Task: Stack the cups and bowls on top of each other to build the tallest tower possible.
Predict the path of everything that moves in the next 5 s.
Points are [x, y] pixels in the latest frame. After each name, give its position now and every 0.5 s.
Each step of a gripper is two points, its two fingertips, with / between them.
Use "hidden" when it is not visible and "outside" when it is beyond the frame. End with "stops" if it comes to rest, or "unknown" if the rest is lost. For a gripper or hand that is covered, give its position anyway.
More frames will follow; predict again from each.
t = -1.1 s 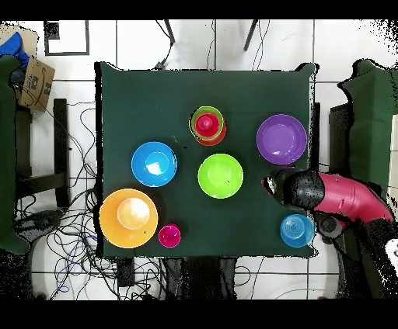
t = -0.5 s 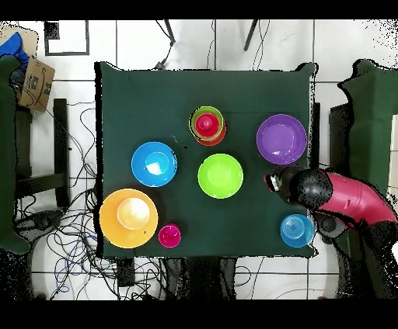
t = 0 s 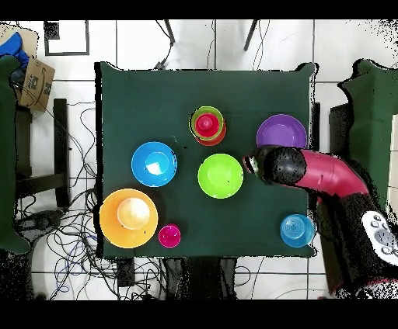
gripper: [252, 158]/[263, 153] [235, 140]/[246, 135] [233, 125]/[244, 121] [241, 118]/[251, 115] [242, 115]/[253, 111] [242, 115]/[252, 112] [242, 116]/[253, 113] [245, 110]/[256, 107] [256, 103]/[268, 99] [273, 100]/[287, 97] [278, 112]/[292, 109]

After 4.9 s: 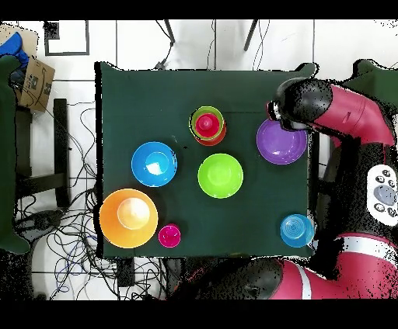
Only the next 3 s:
purple bowl: [282, 139] [282, 139] [282, 139] [282, 139] [281, 139] [277, 139] [274, 139]
gripper: [279, 110]/[292, 106] [275, 117]/[289, 114] [276, 120]/[289, 117] [272, 122]/[284, 120] [265, 131]/[276, 128] [258, 139]/[269, 137] [256, 143]/[267, 140]

